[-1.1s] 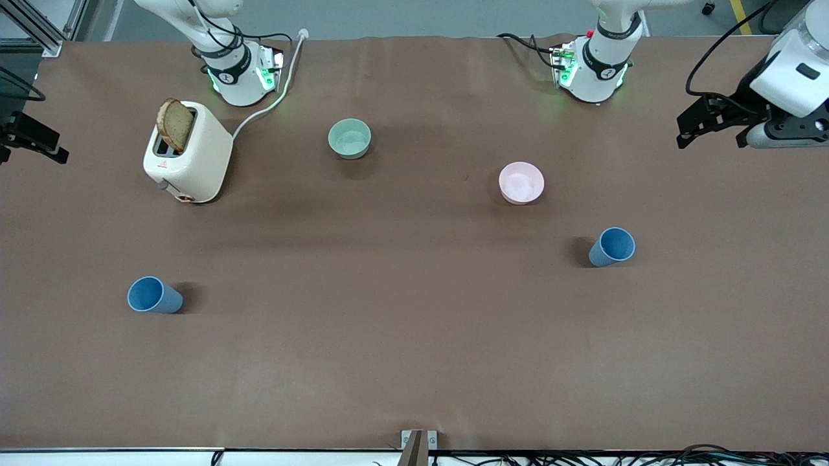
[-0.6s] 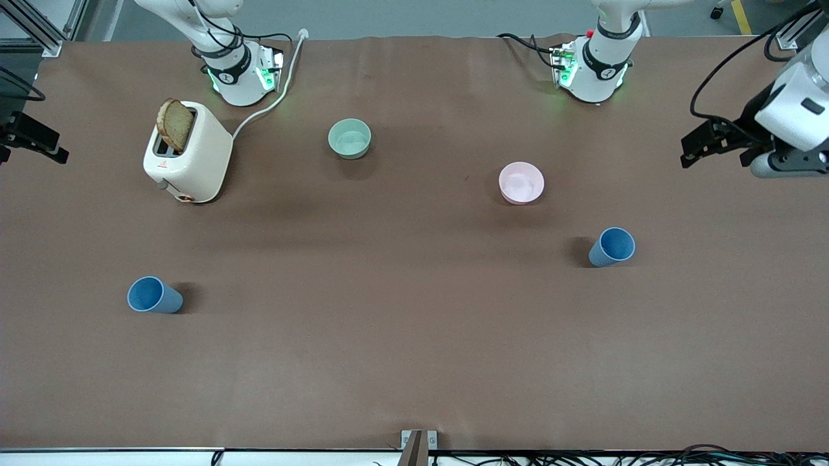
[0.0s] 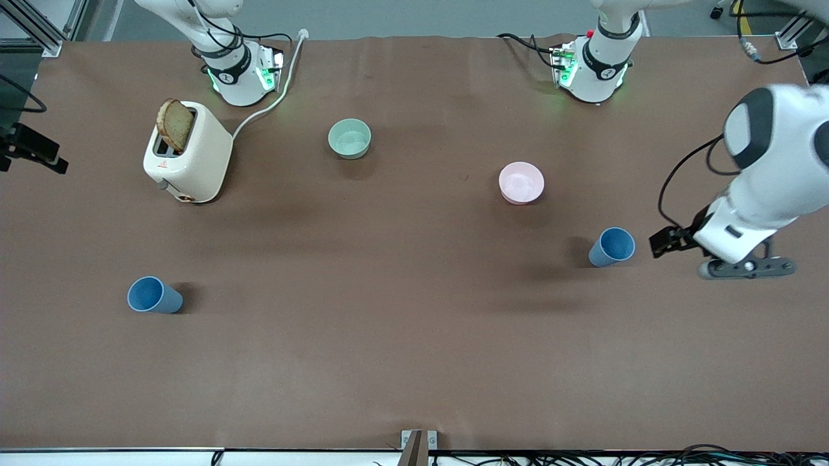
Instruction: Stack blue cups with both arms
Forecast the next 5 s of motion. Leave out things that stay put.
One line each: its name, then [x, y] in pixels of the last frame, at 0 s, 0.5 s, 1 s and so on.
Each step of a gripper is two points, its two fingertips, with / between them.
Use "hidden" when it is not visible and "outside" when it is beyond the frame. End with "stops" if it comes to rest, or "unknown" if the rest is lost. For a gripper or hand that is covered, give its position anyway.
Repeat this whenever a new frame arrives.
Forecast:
blue cup: [611, 247] [611, 247] [611, 247] [605, 251] [528, 251] [460, 242] [398, 234] stops
blue cup: [154, 295] [154, 295] [154, 295] [154, 295] [153, 295] [148, 289] [147, 281] [202, 253] [259, 240] [315, 232] [371, 225]
robot's left gripper: [657, 253]/[703, 252] [622, 253]/[655, 252] [620, 242]/[638, 241] [626, 249]/[628, 249] [537, 244]/[540, 244] [437, 222]/[439, 222] [411, 225]/[413, 224] [408, 246]/[434, 237] [522, 266]/[570, 256] [628, 227]/[682, 224] [662, 180]/[717, 178]
robot's right gripper: [11, 168]/[64, 170] [55, 231]/[99, 234] [87, 277]/[124, 279] [106, 289]/[139, 290] [126, 294]/[147, 295] [140, 294]/[141, 294] [130, 285]/[132, 285] [176, 263]/[178, 263] [285, 223]/[287, 223] [339, 223]/[341, 223] [358, 230]/[360, 230]

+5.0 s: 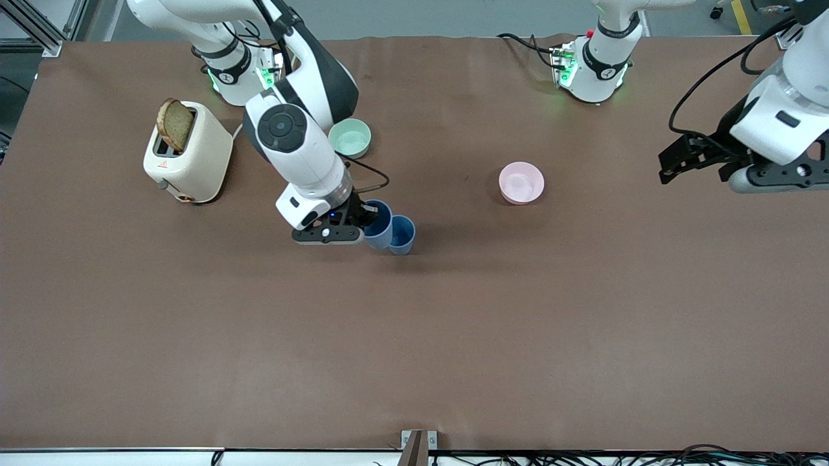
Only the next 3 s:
blue cup: [376, 224] [387, 219] [397, 216] [399, 223] [398, 232] stops
robot's left gripper: [665, 179]/[720, 176] [683, 171]/[739, 166] [653, 170]/[709, 169] [647, 170]/[702, 170] [641, 169]/[697, 169] [631, 166]/[687, 169] [640, 170]/[696, 171]
robot's right gripper: [359, 229]/[361, 229] [375, 225]/[376, 225] [381, 219]/[383, 219] [381, 224]/[386, 224] [335, 232]/[368, 234] [201, 233]/[240, 240] [101, 200]/[143, 206]

